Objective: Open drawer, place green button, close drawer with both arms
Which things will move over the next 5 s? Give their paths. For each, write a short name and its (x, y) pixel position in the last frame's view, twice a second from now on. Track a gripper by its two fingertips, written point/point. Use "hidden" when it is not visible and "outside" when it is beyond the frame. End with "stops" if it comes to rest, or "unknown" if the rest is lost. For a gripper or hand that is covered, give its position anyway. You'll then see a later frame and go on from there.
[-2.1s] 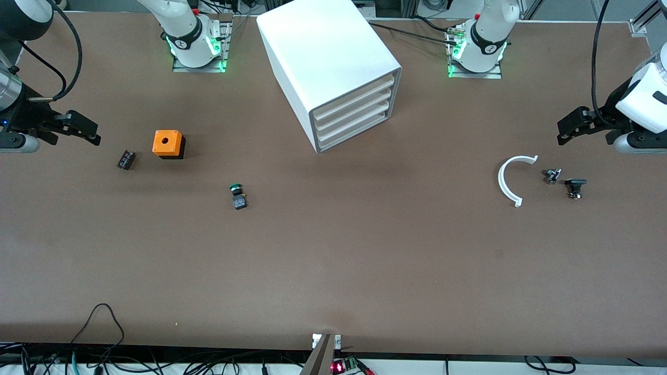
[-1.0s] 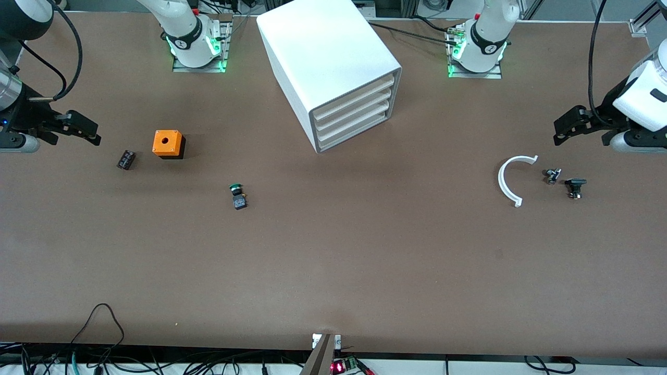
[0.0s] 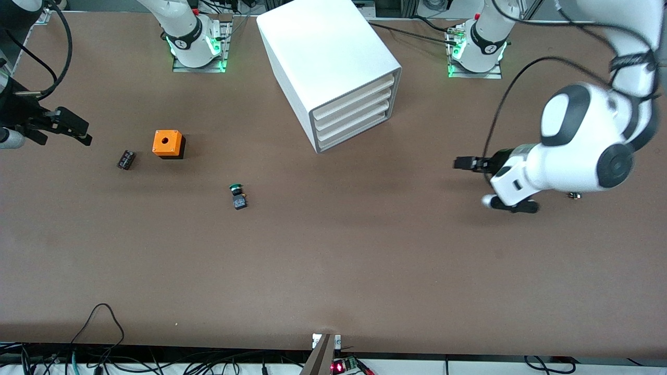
white drawer: (338, 100) (338, 100) (338, 100) (338, 100) (338, 100) (341, 105) (360, 130) (369, 146) stops
robot's left gripper: (457, 164)/(486, 168) (385, 144)/(401, 149) (359, 115)/(373, 122) (353, 112)/(365, 118) (356, 110)/(362, 112) (360, 120)/(363, 121) (381, 154)/(386, 156) (403, 186)/(418, 188) (450, 207)/(465, 208) (529, 182)/(556, 193) (572, 145)/(613, 150)
robot's right gripper: (47, 141)/(89, 142) (44, 137)/(86, 138) (56, 140)/(97, 140) (110, 159)/(147, 156) (168, 175)/(201, 167) (203, 185)/(232, 177) (224, 194)/(250, 186) (229, 201)/(254, 192) (230, 204)/(250, 197) (235, 206)/(247, 202) (237, 214)/(249, 209)

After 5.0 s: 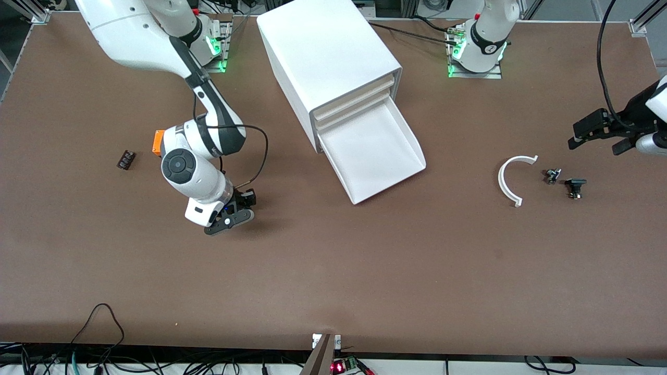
green push button: (239, 200) (281, 179) (318, 166) (353, 155) (358, 149) (362, 146) (362, 145) (362, 145) (362, 145) (360, 142) (350, 125)
white drawer: (371, 149) (371, 149) (371, 149) (371, 149) (371, 149) (371, 149) (371, 149) (371, 149) (371, 149) (369, 146) (355, 124)
robot's left gripper: (571, 146)/(612, 151) (581, 144)/(625, 147) (583, 144)/(627, 147) (584, 145)/(630, 147) (583, 145)/(629, 147) (584, 147)/(630, 149) (575, 159)/(619, 162) (478, 198)/(513, 195) (408, 208)/(436, 203) (393, 194)/(419, 188) (370, 163)/(395, 160)
robot's right gripper: (237, 214)/(249, 209) (281, 199)/(292, 189) (340, 169)/(343, 156) (362, 158)/(359, 146) (370, 147)/(365, 136) (368, 150)/(364, 138) (367, 164)/(367, 136) (307, 188)/(327, 159) (232, 199)/(267, 188) (139, 193)/(178, 195) (66, 163)/(107, 170)

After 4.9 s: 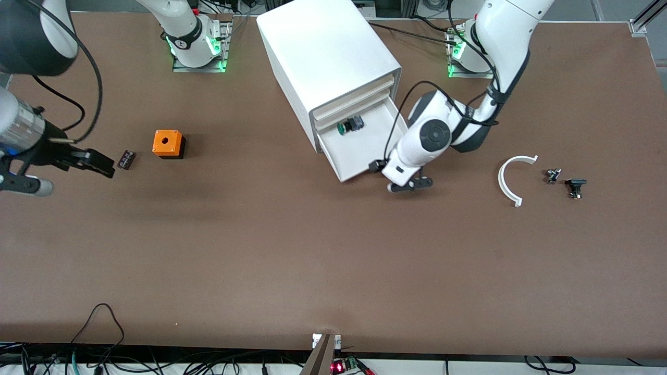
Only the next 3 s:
white drawer: (359, 129) (339, 101) stops
robot's left gripper: (376, 171)/(401, 167) (355, 140)/(381, 139) (354, 130)/(380, 130) (383, 167)/(410, 163) (459, 170)/(492, 167) (558, 135)/(602, 138) (563, 126)/(607, 130)
robot's right gripper: (72, 168)/(112, 175) (59, 159)/(101, 160) (59, 148)/(101, 148) (64, 133)/(106, 133) (66, 131)/(107, 131) (63, 131)/(104, 131) (58, 130)/(100, 131)

